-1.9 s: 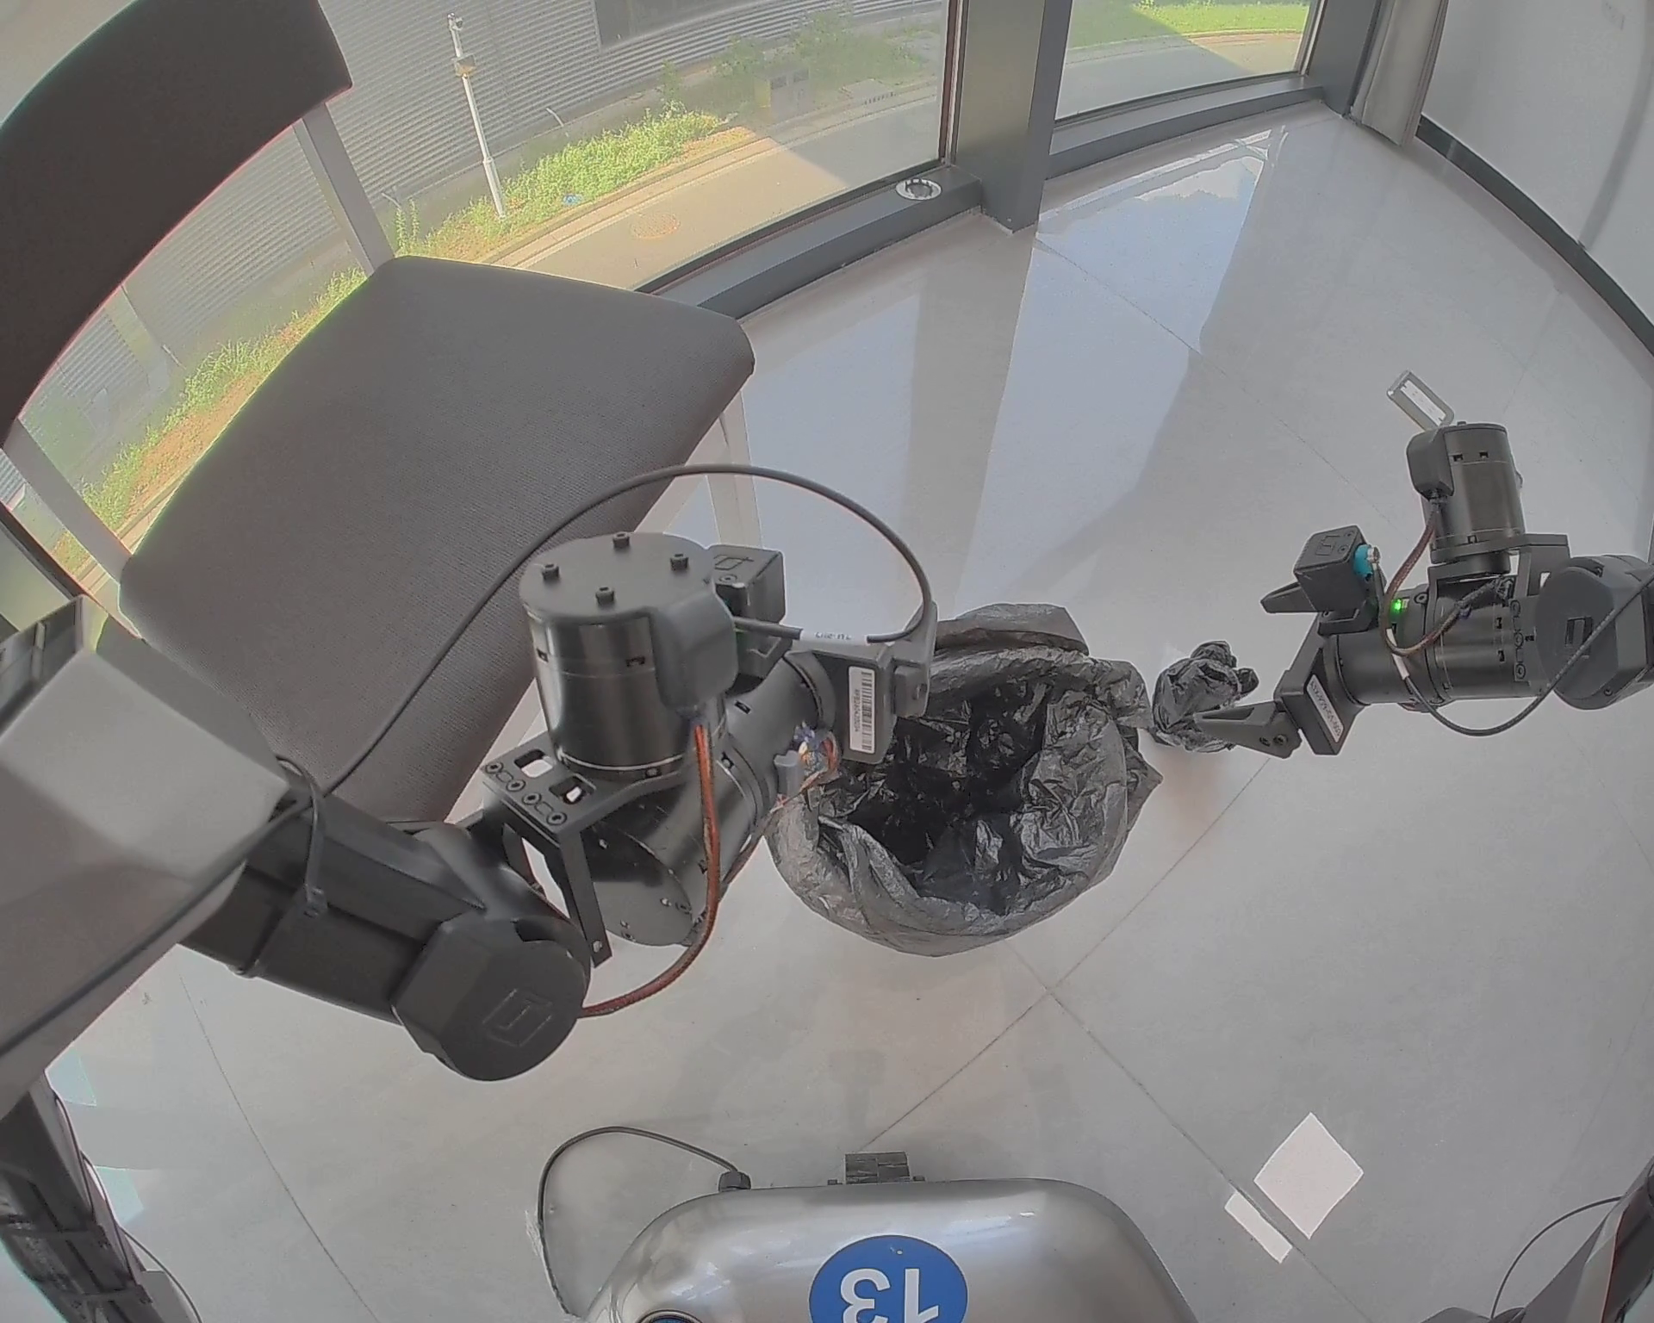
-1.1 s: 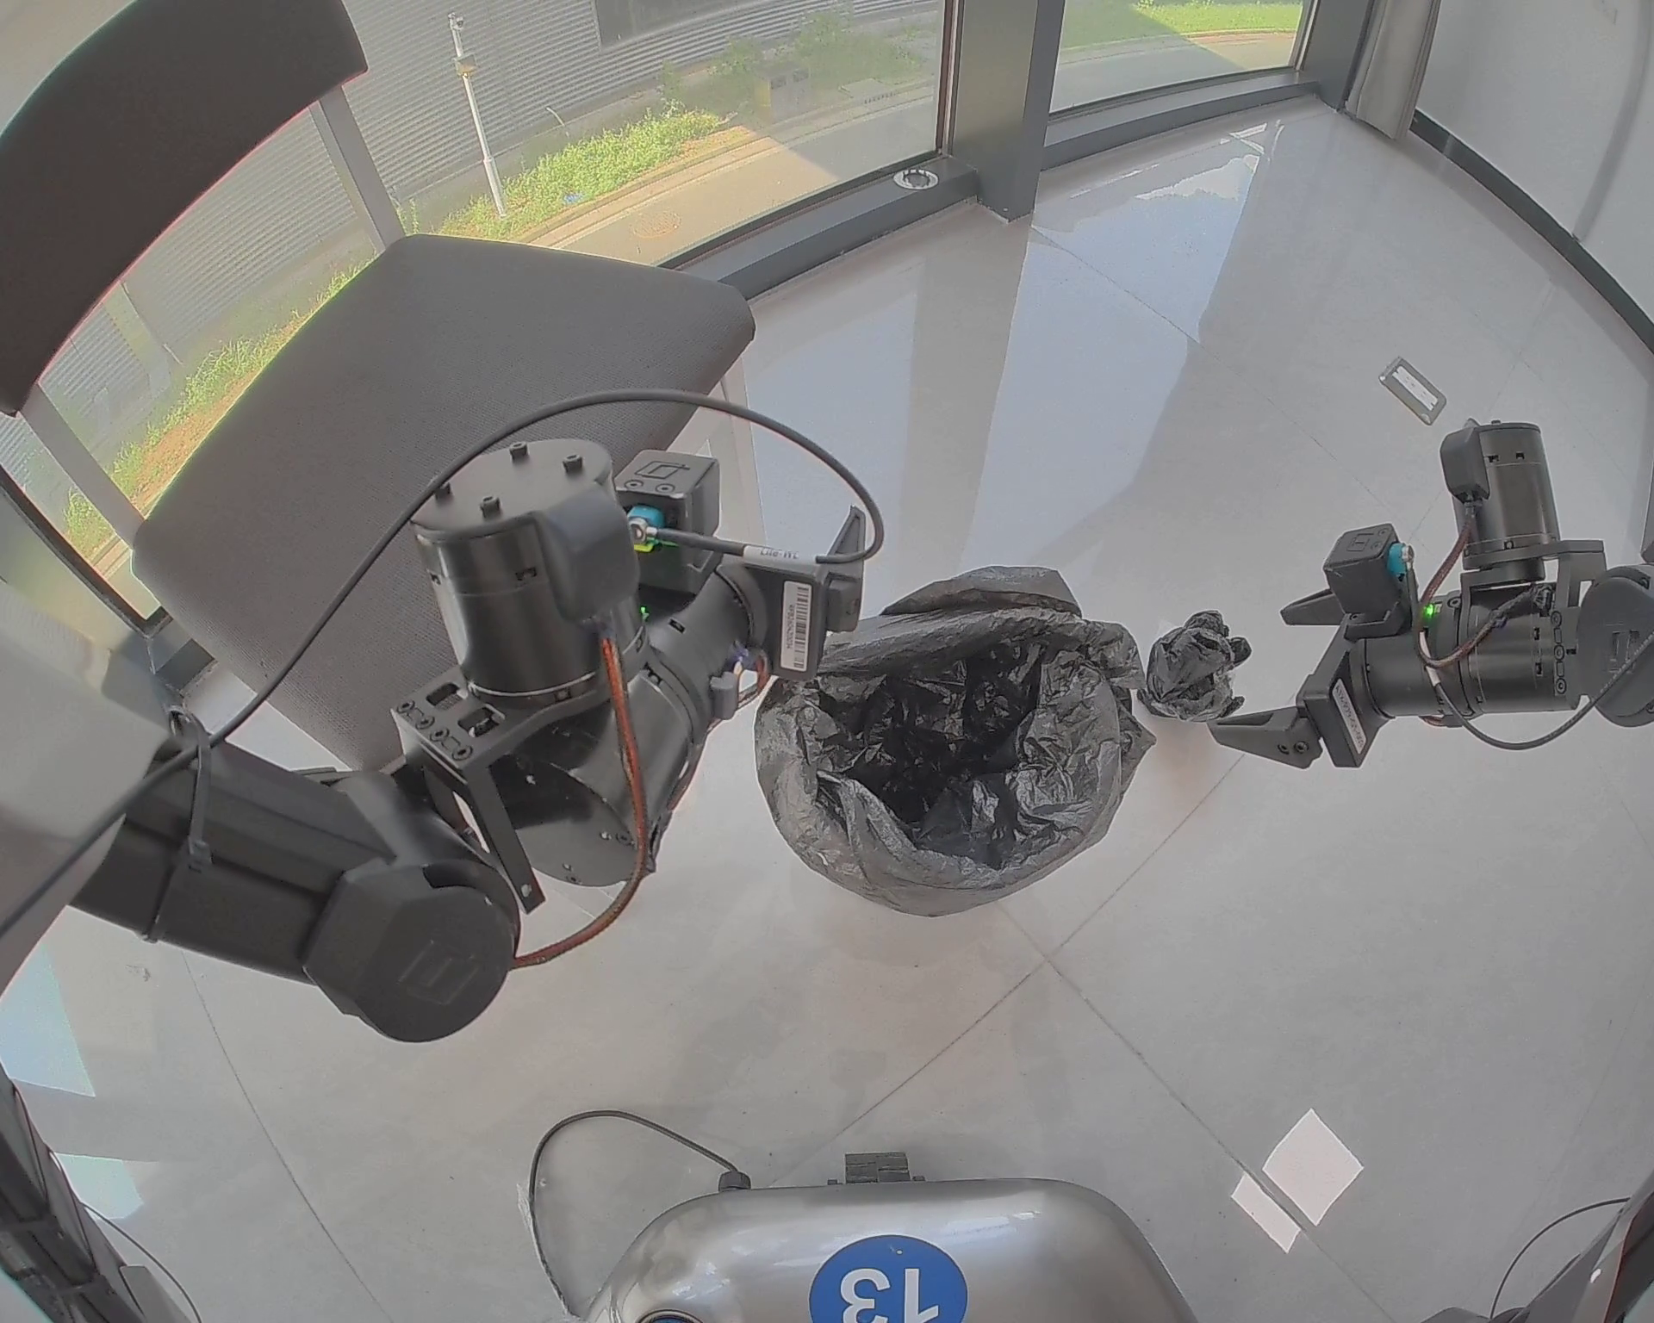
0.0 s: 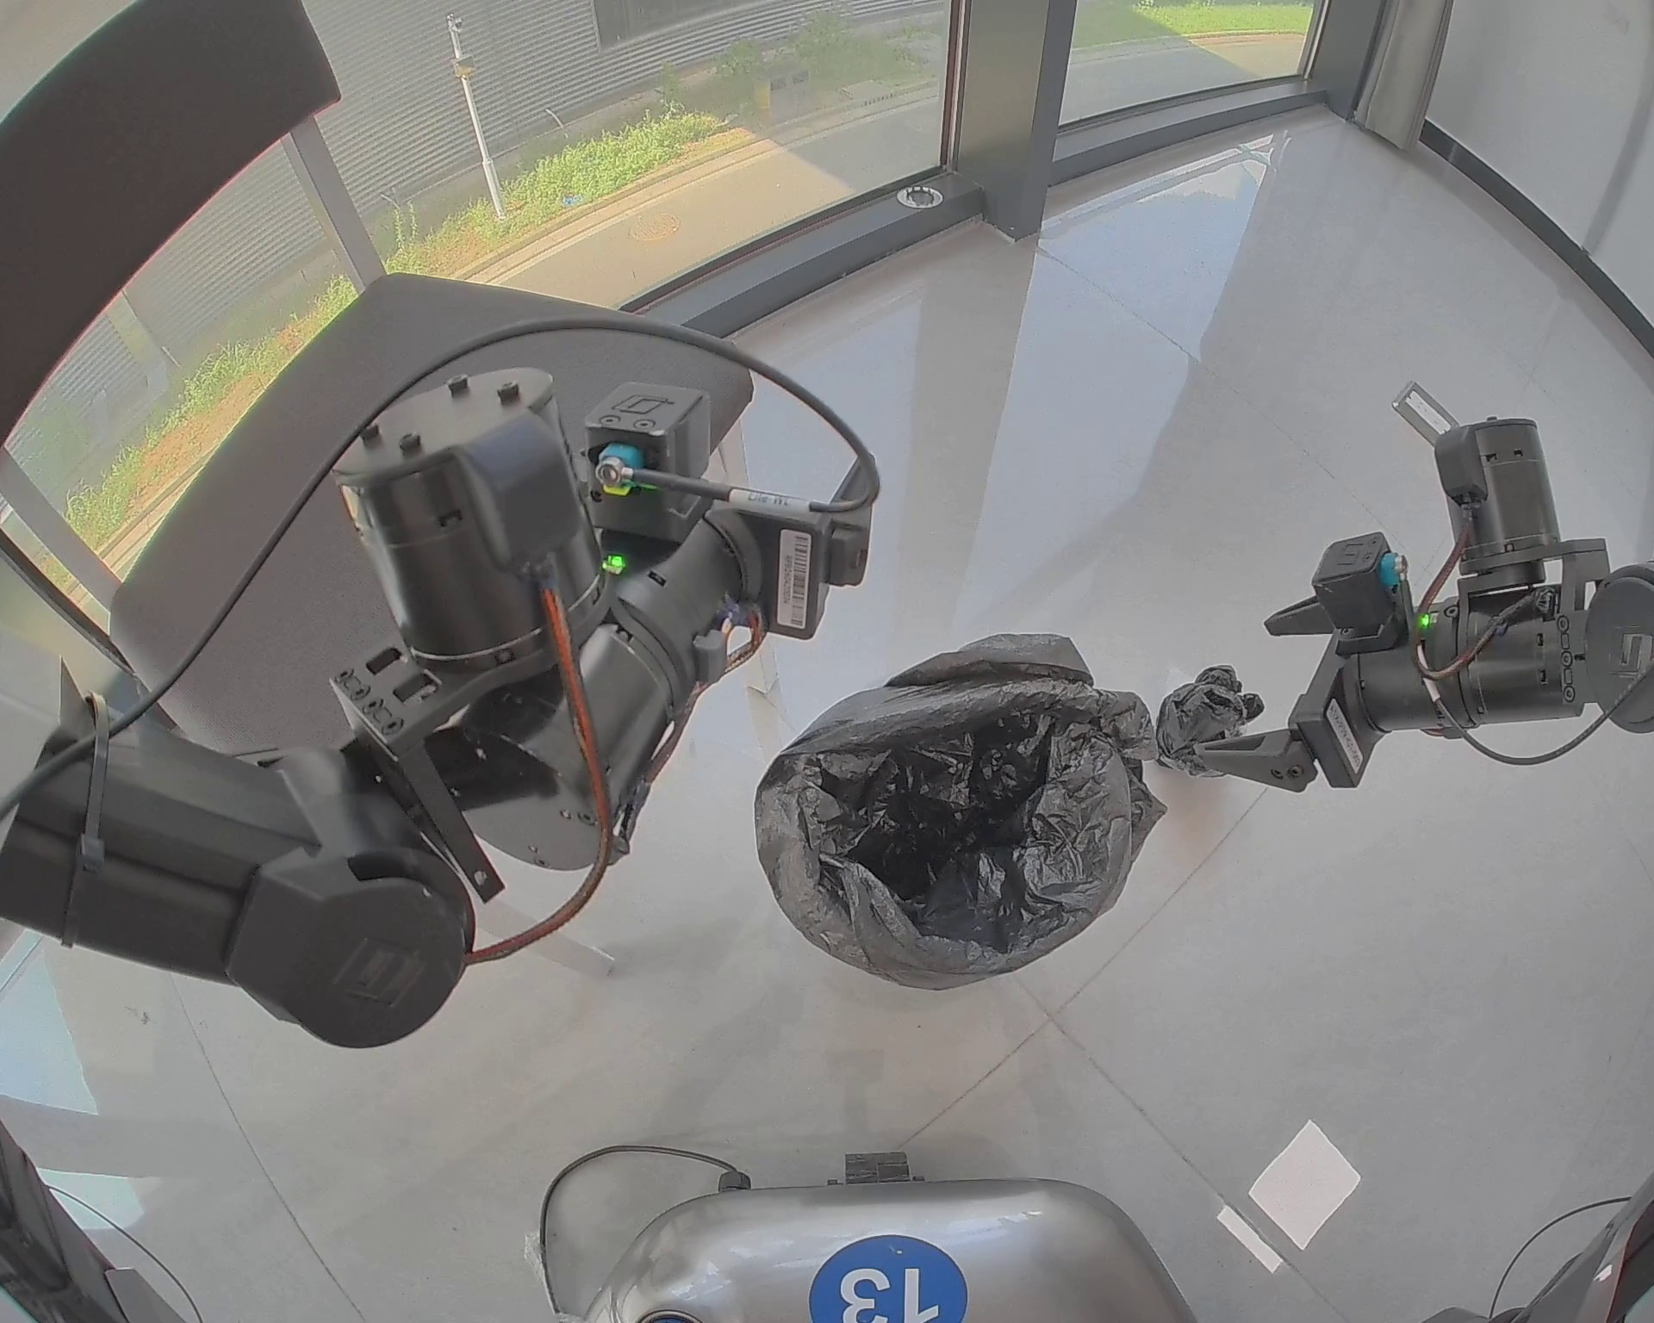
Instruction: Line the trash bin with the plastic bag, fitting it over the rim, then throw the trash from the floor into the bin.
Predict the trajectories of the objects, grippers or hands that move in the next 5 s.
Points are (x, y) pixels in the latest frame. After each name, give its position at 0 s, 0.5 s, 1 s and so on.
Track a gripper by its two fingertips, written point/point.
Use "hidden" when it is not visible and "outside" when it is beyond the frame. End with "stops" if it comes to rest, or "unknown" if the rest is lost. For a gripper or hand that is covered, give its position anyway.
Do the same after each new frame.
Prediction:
robot's left gripper: (667, 445)/(866, 486) (639, 411)/(832, 446) (580, 291)/(774, 266) (591, 282)/(781, 252) (593, 270)/(783, 237) (598, 275)/(790, 241) (577, 287)/(773, 250) (563, 290)/(764, 252) (585, 407)/(788, 402) (732, 602)/(885, 670) (781, 666)/(904, 743)
robot's right gripper: (1203, 749)/(1271, 632) (1131, 734)/(1199, 622) (1009, 773)/(1074, 662) (986, 754)/(1051, 652) (1004, 710)/(1012, 697) (1004, 610)/(1007, 606) (976, 679)/(1009, 634) (974, 661)/(1047, 569) (1078, 647)/(1158, 549) (1352, 774)/(1429, 659) (1430, 782)/(1508, 662)

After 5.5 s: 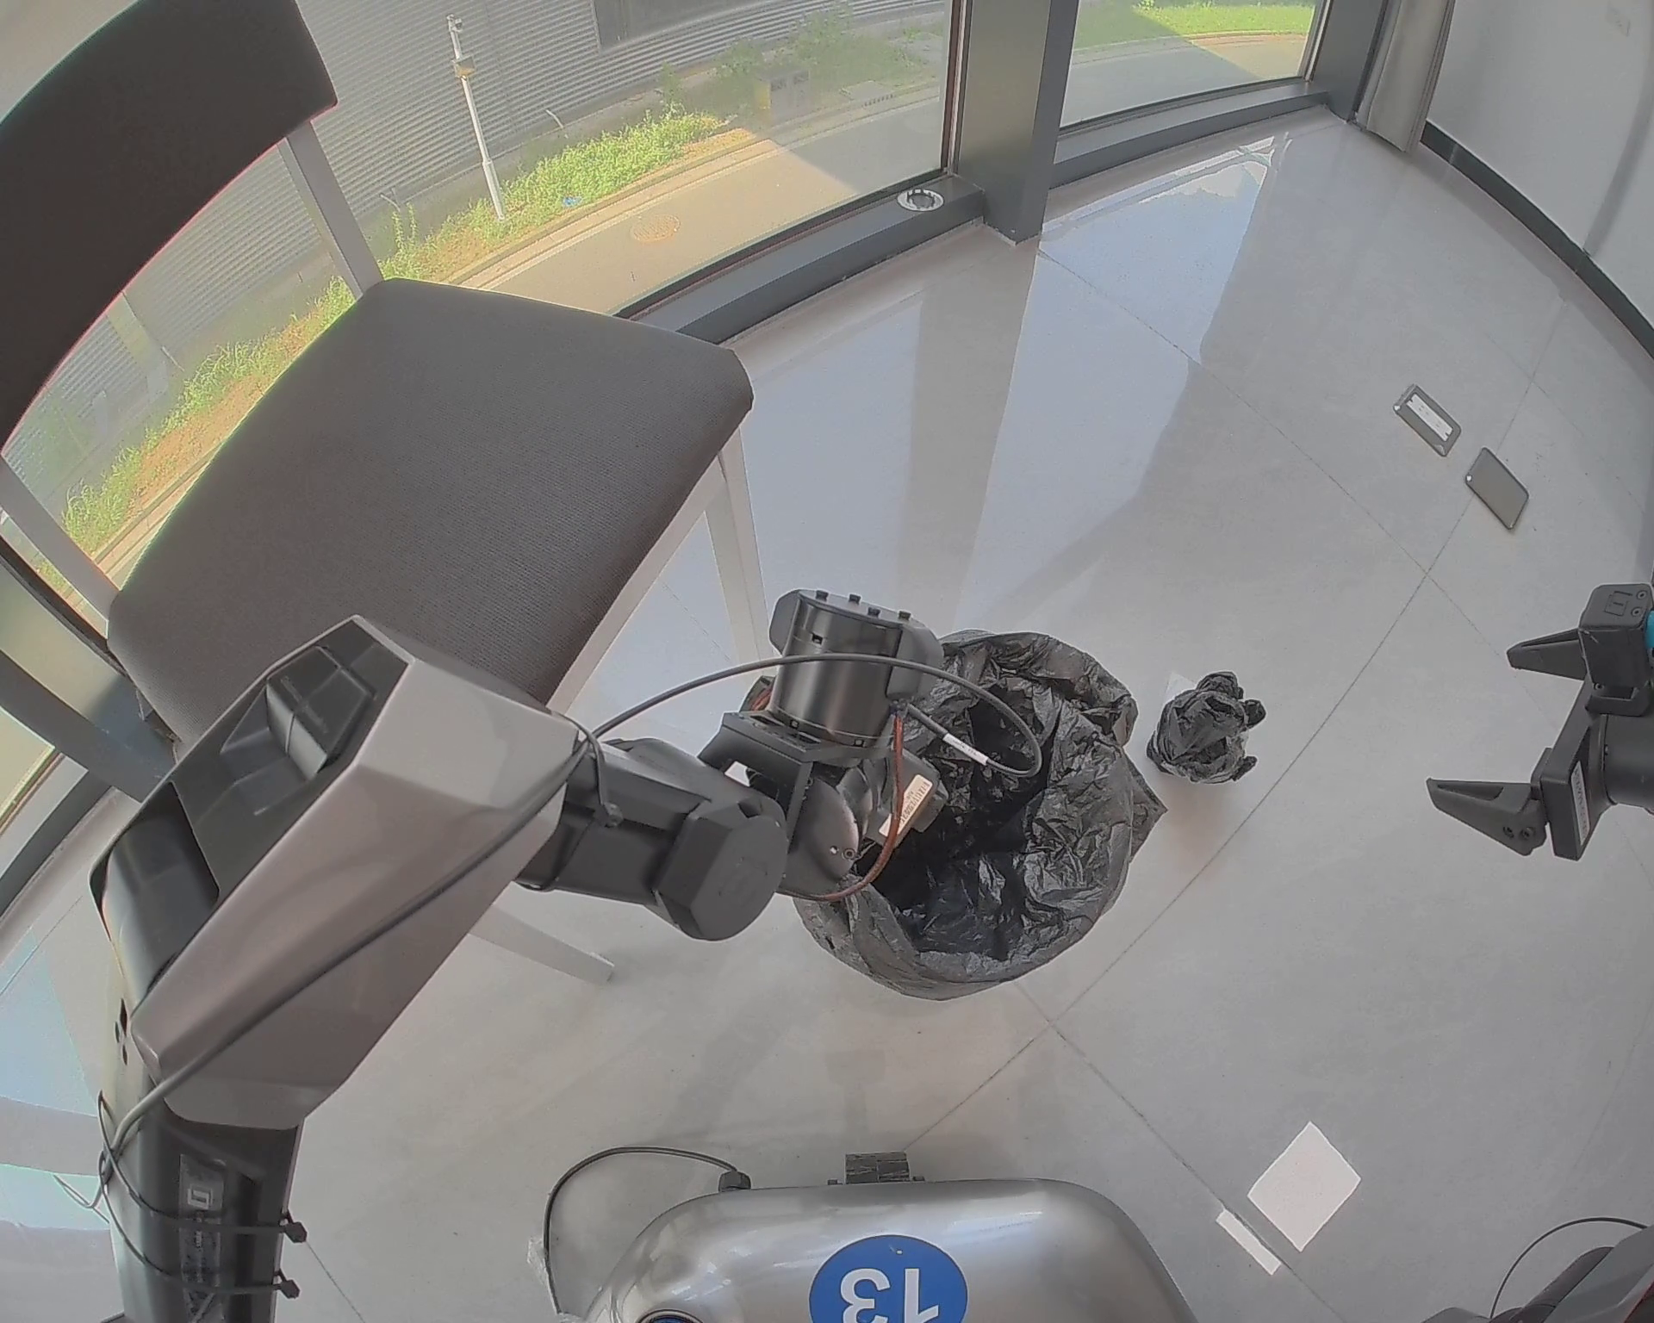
black plastic bin liner: (967, 814) (967, 814) (967, 816) (960, 823) (955, 822) (952, 834) stops
grey padded chair: (388, 517) (388, 517) (388, 517) (388, 517) (388, 517) (388, 517) (379, 511) (353, 470) (386, 496) (406, 514) (406, 514)
robot's left gripper: (802, 704)/(918, 784) (812, 711)/(923, 792) (837, 732)/(884, 765) (821, 723)/(826, 726) (765, 687)/(771, 689) (720, 673)/(807, 709) (670, 584)/(805, 631) (639, 462)/(795, 494) (704, 484)/(861, 515) (725, 579)/(871, 609) (803, 531)/(972, 561)
robot's right gripper: (1435, 782)/(1513, 661) (1435, 780)/(1512, 658) (1436, 774)/(1513, 652) (1440, 770)/(1517, 649) (1439, 780)/(1515, 657) (1444, 785)/(1521, 666) (1415, 773)/(1492, 678) (1309, 722)/(1385, 659) (1278, 725)/(1350, 669) (1287, 719)/(1359, 662) (1274, 712)/(1345, 657)

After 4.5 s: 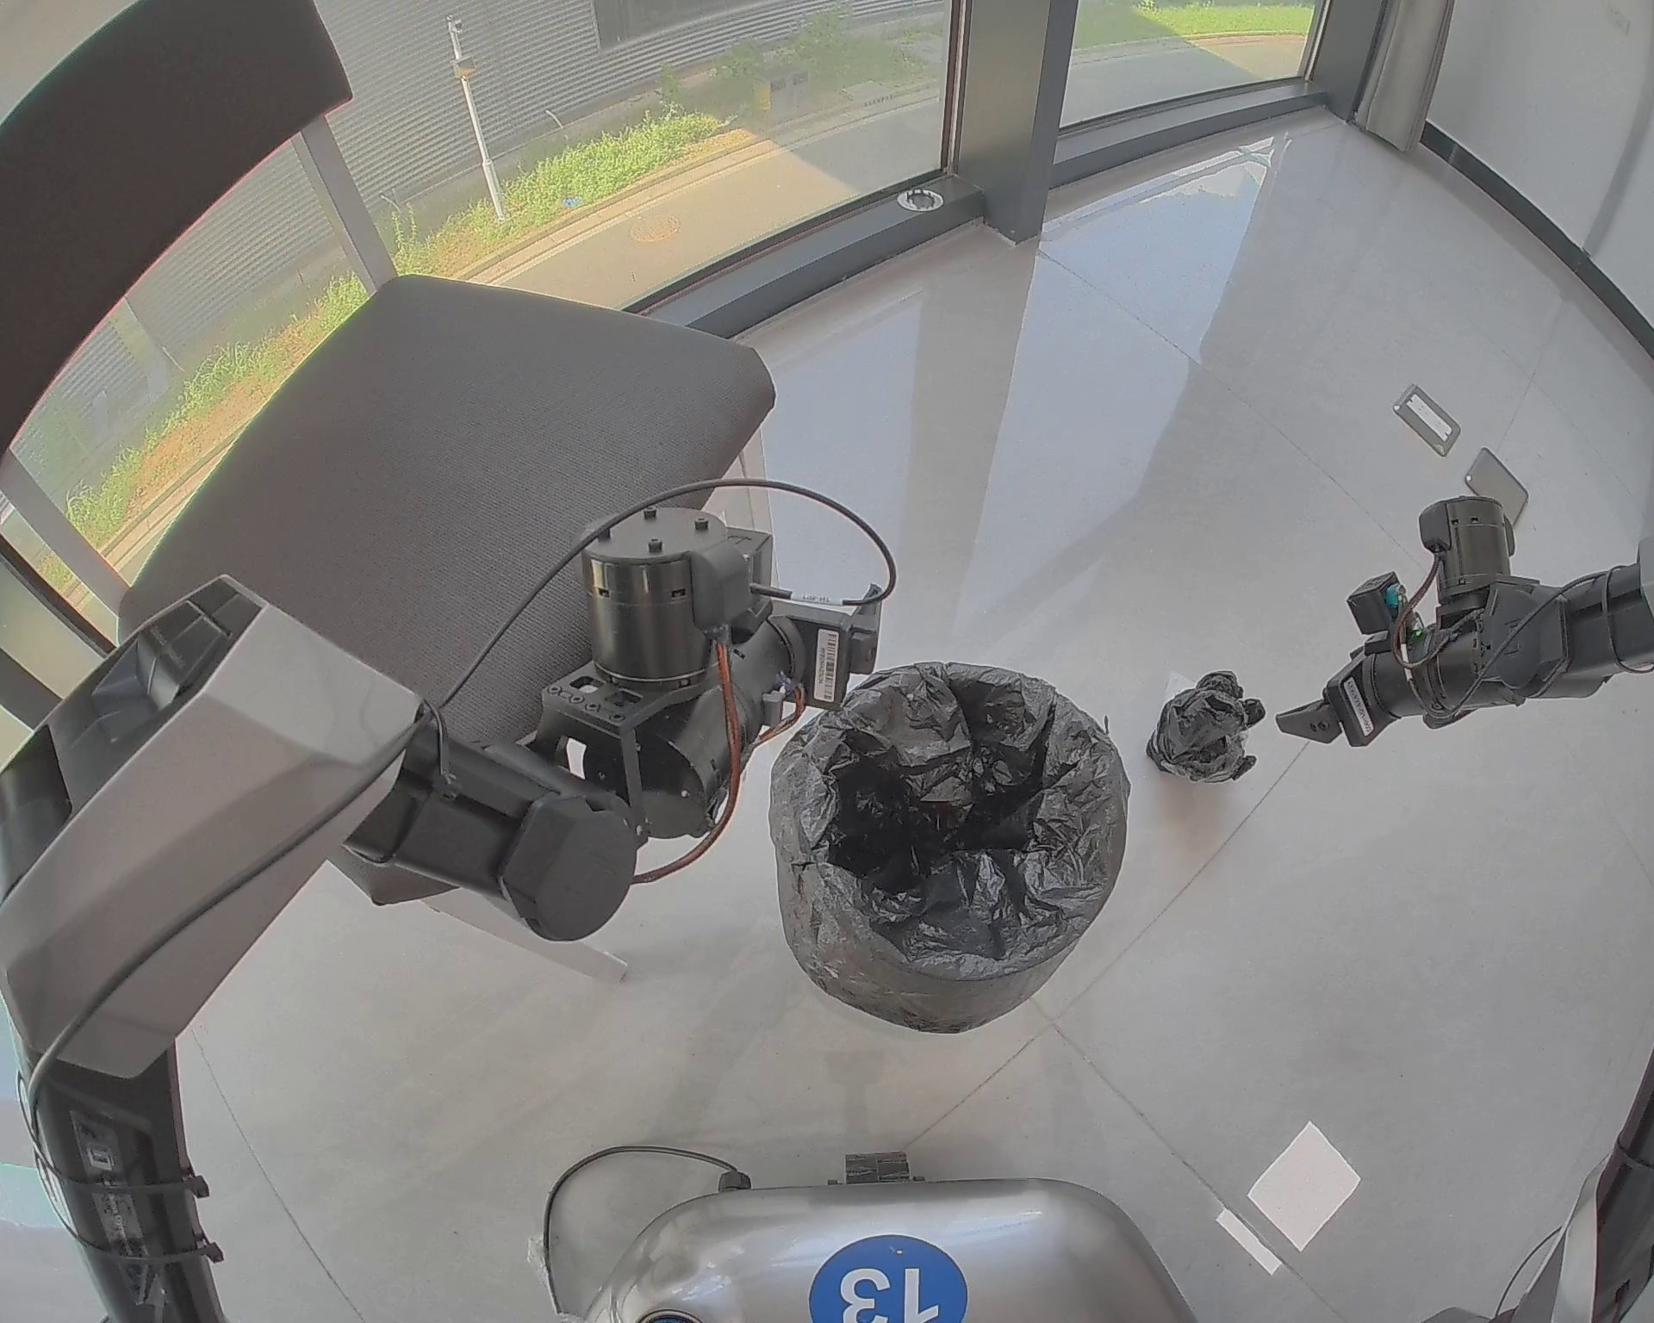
crumpled black trash bundle: (1204, 729) (1204, 729) (1204, 729) (1204, 729) (1199, 755) (1236, 673) (1297, 567) (1221, 669) (1123, 739) (1025, 796) (937, 865)
robot's left gripper: (725, 579)/(871, 609) (803, 531)/(972, 561) (756, 426)/(933, 437) (751, 414)/(928, 422) (749, 419)/(923, 427) (755, 456)/(928, 470) (790, 541)/(963, 572) (845, 622)/(1013, 677) (828, 605)/(998, 658) (750, 546)/(928, 595) (729, 527)/(906, 573)
robot's right gripper: (1287, 719)/(1359, 662) (1274, 712)/(1345, 657) (1222, 700)/(1292, 647) (1186, 742)/(1253, 691) (1210, 776)/(1218, 770) (1247, 697)/(1250, 695) (1315, 581)/(1319, 579) (1251, 704)/(1255, 698) (1140, 812)/(1144, 805) (1066, 823)/(1069, 817) (1005, 895)/(1061, 778)

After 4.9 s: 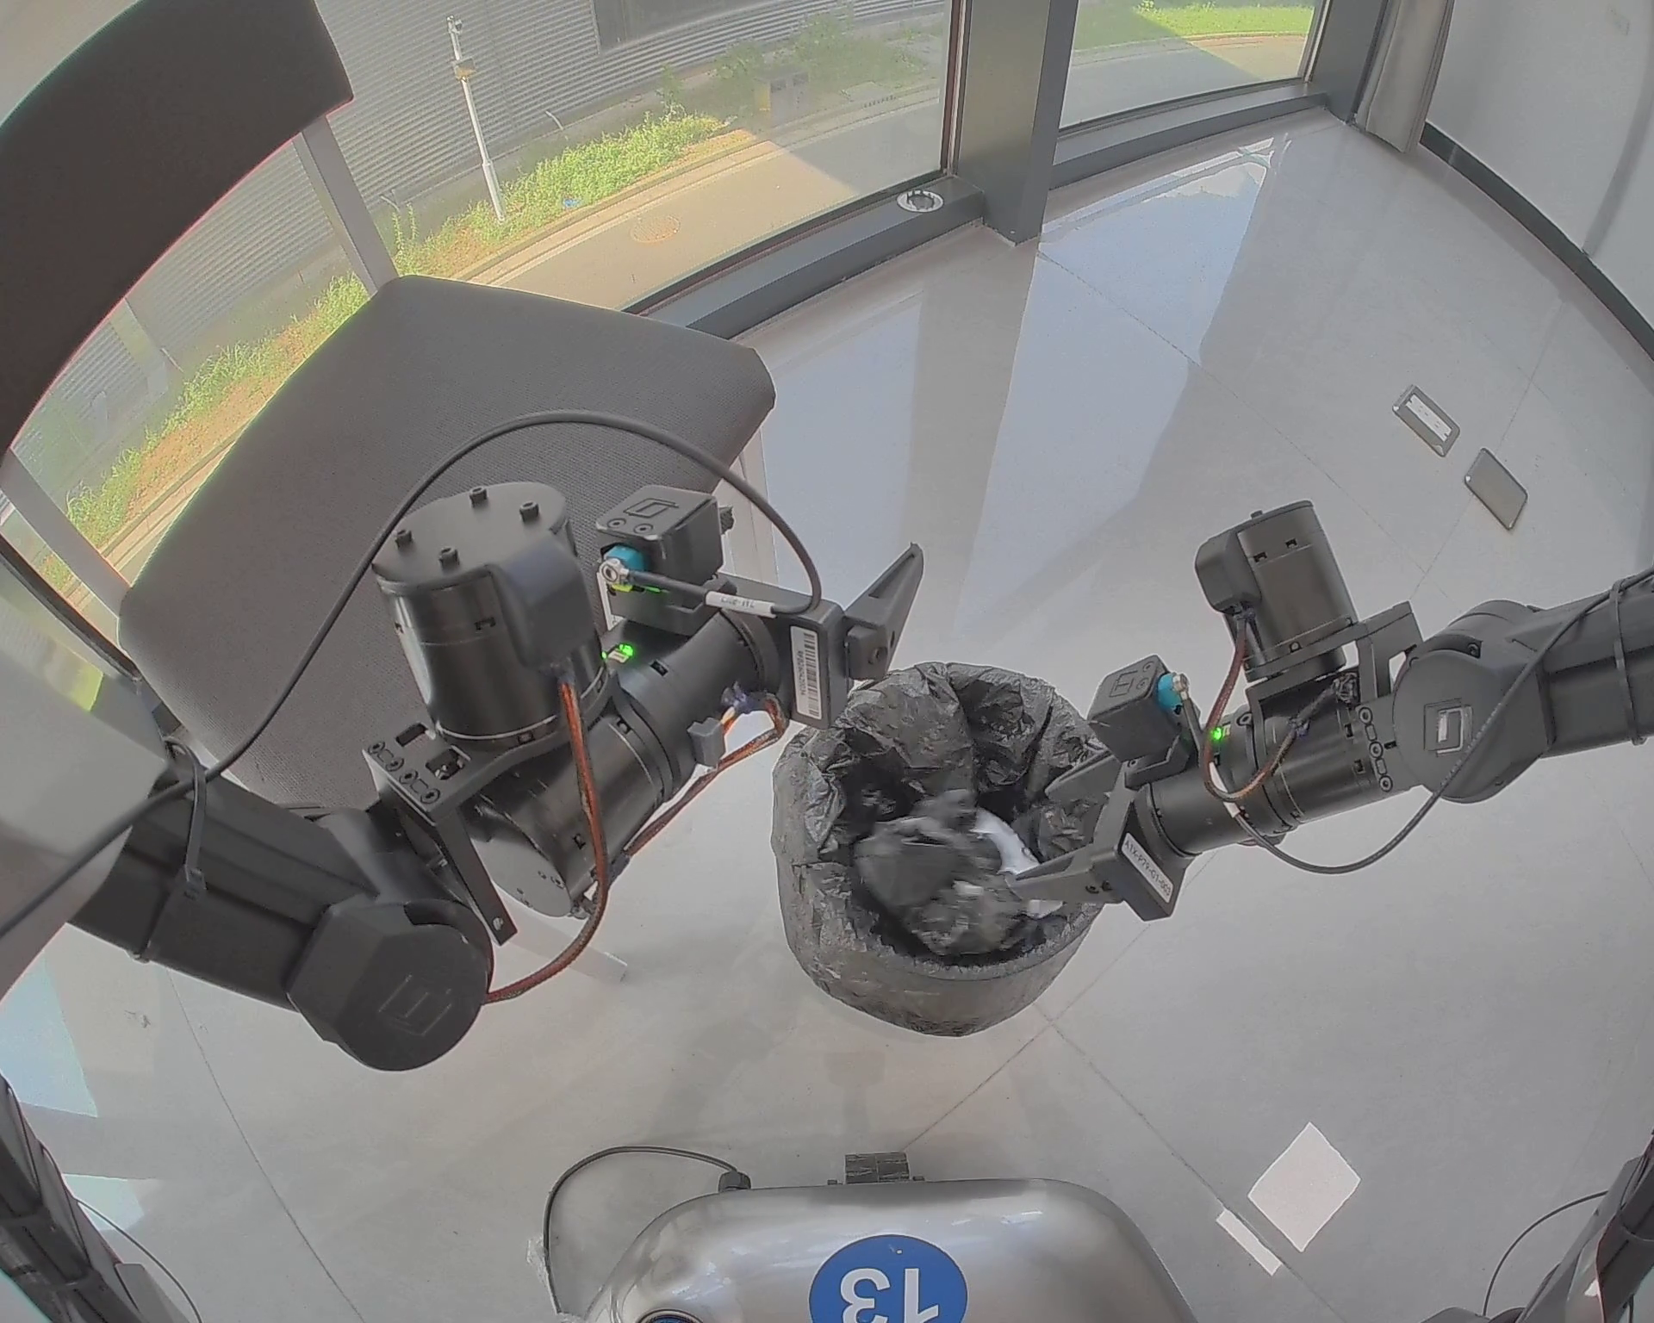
robot's left gripper: (736, 528)/(913, 575) (726, 538)/(901, 584) (673, 485)/(854, 519) (396, 428)/(566, 445) outside/(48, 697) outside outside outside outside outside outside
robot's right gripper: (1015, 880)/(1054, 799) (1021, 877)/(1084, 758) (1172, 736)/(1260, 631) (1560, 641)/(1652, 580) outside outside outside (1629, 1065)/outside (1541, 1141)/(1627, 1052) (1547, 1131)/(1641, 1037) (1546, 1131)/(1641, 1036)

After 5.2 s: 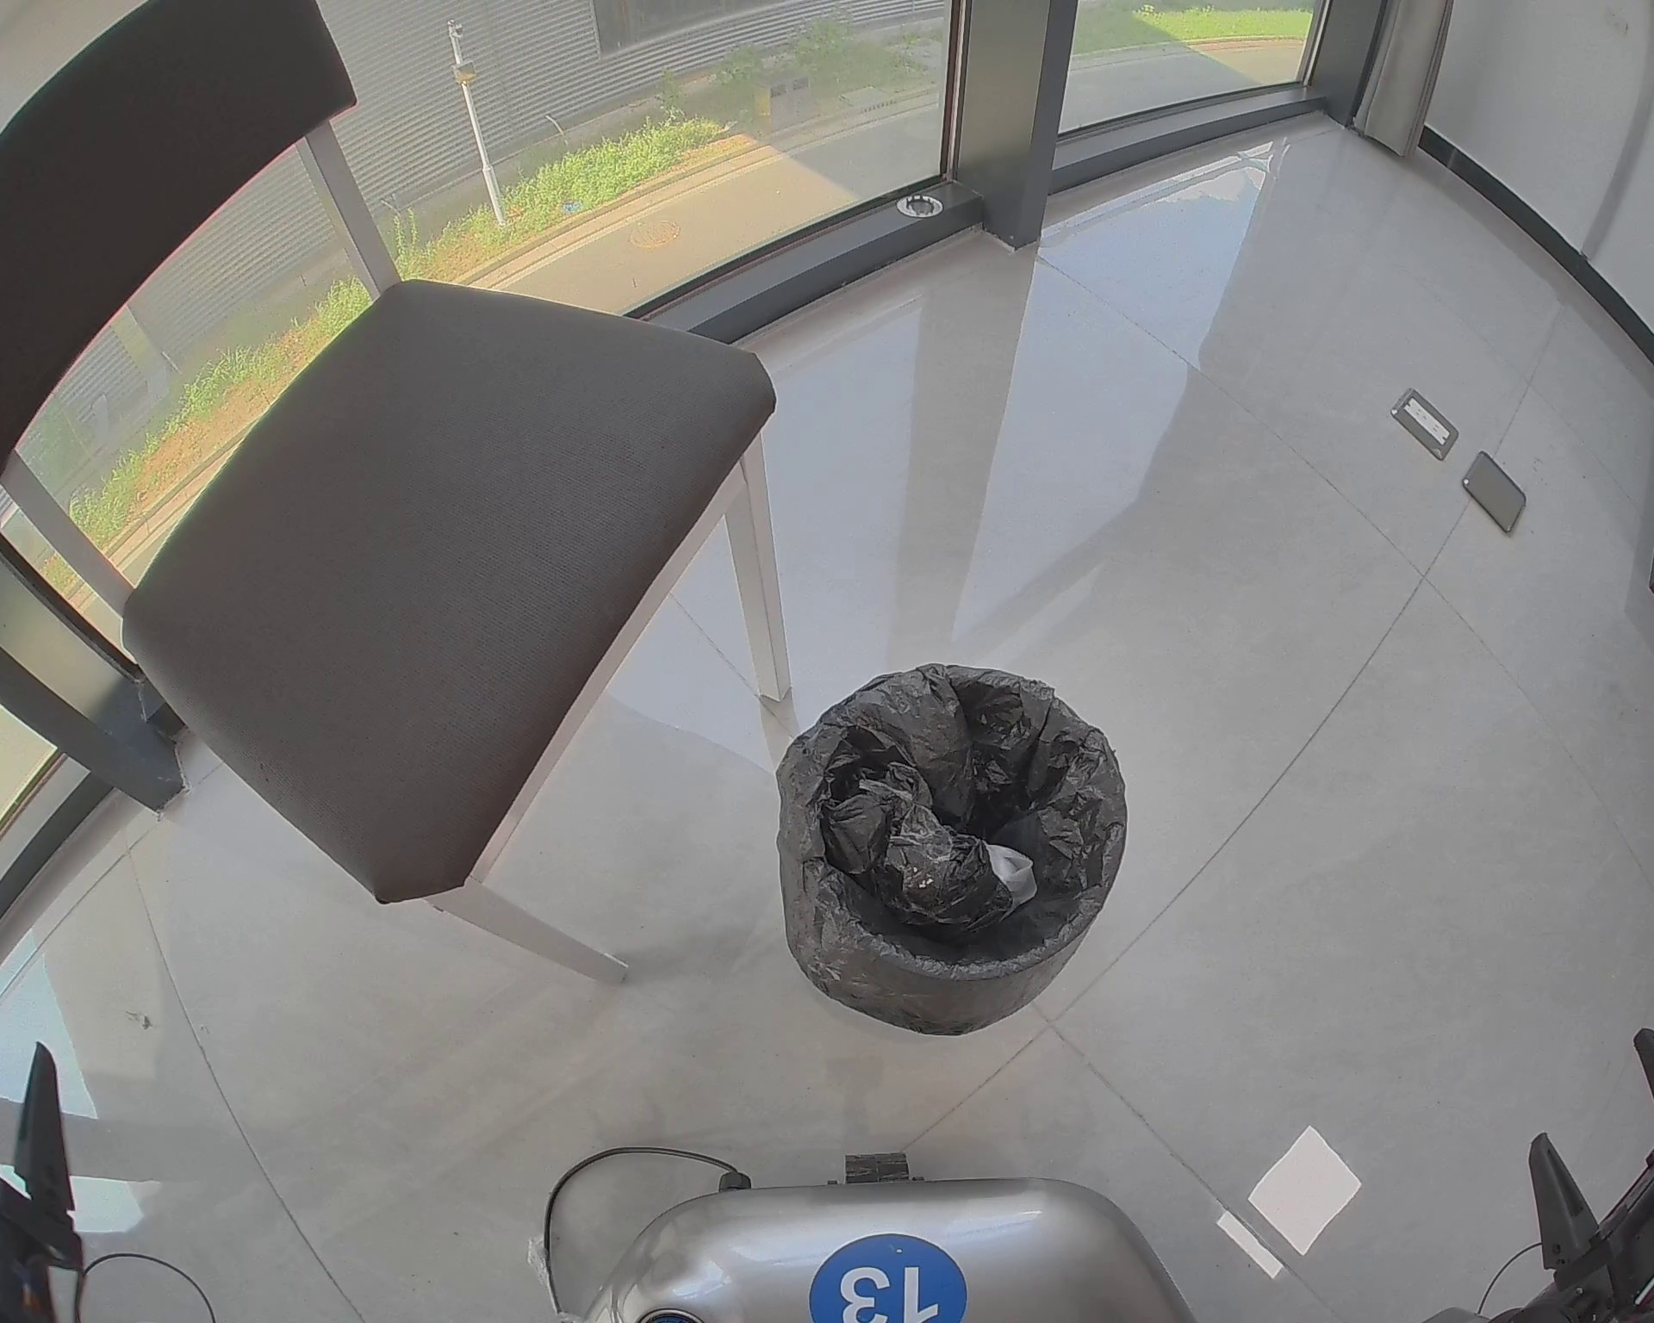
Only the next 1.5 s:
robot's left gripper: outside/(52, 1057) (117, 1113)/(240, 1192) (110, 1113)/(231, 1183) (88, 1110)/(207, 1165)

